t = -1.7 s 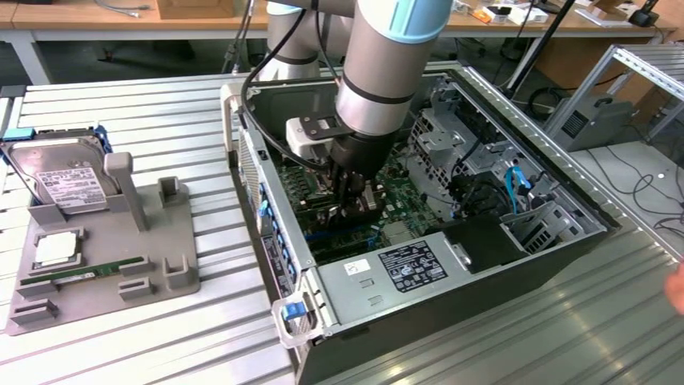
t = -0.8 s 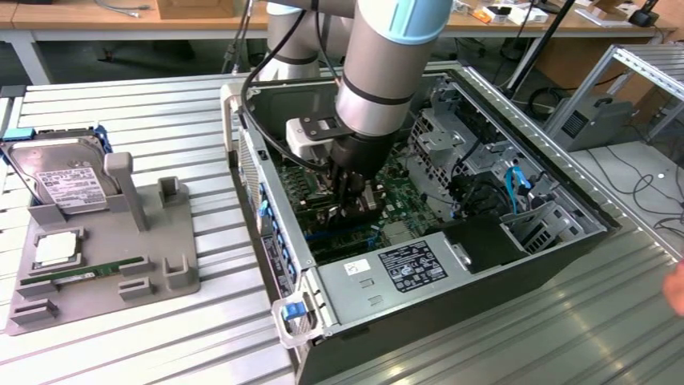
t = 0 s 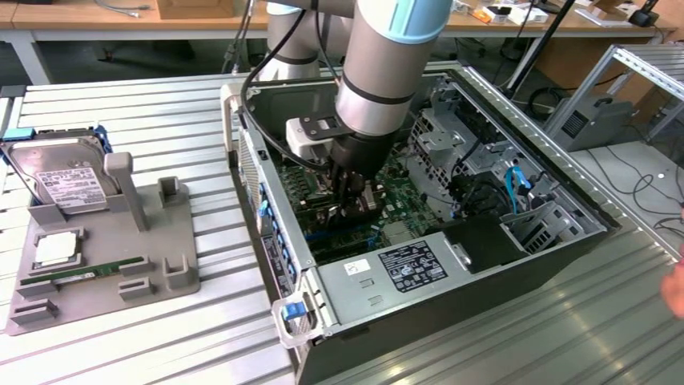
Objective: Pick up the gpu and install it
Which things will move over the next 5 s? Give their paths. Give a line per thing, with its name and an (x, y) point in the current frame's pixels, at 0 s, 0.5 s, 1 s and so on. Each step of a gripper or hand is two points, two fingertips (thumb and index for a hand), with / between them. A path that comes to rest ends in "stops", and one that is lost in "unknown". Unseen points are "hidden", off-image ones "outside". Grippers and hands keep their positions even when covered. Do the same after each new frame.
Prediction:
human hand: (664, 284)/(681, 249) (663, 285)/(681, 239) (663, 286)/(681, 230) (663, 286)/(681, 220) (663, 286)/(681, 222) (665, 286)/(681, 241) (667, 286)/(682, 260) (668, 285)/(682, 271) (669, 283)/(682, 265) stops

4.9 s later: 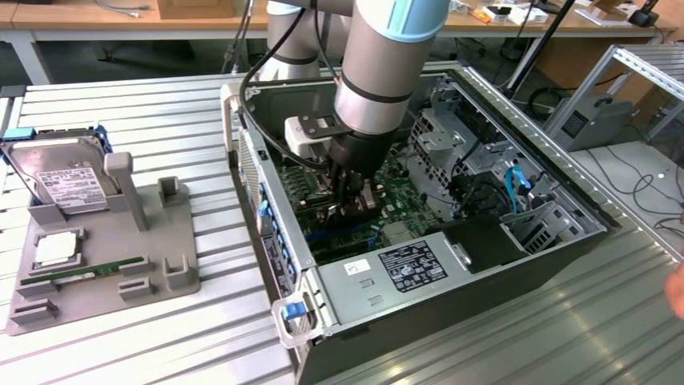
human hand: (668, 284)/(682, 264) (666, 284)/(681, 264) (664, 283)/(681, 264) (663, 280)/(681, 239) (663, 278)/(682, 214) outside outside outside outside outside outside

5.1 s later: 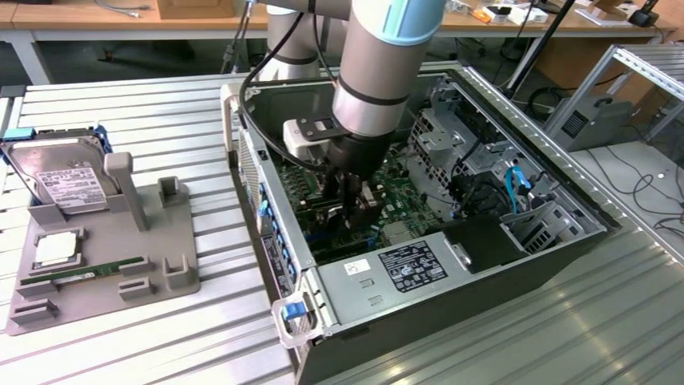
gripper: (329, 195)/(344, 227) (330, 187)/(345, 219) (332, 186)/(344, 210) (336, 191)/(340, 200) (339, 189)/(339, 190) (339, 189)/(339, 190) (339, 189)/(339, 190) (336, 191)/(336, 191) (331, 194)/(331, 194) (330, 196)/(330, 197) (329, 201)/(329, 202)

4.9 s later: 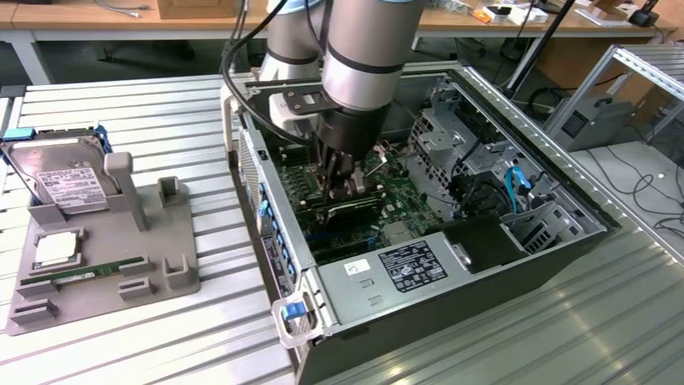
gripper: (329, 201)/(329, 201) (328, 203)/(328, 204) (327, 206)/(327, 206) (326, 208)/(326, 208) (326, 208)/(326, 209) (326, 208)/(326, 208) (326, 205)/(326, 206) (319, 206)/(320, 206) (313, 209)/(313, 209) (309, 211)/(309, 211) (309, 216)/(309, 216)

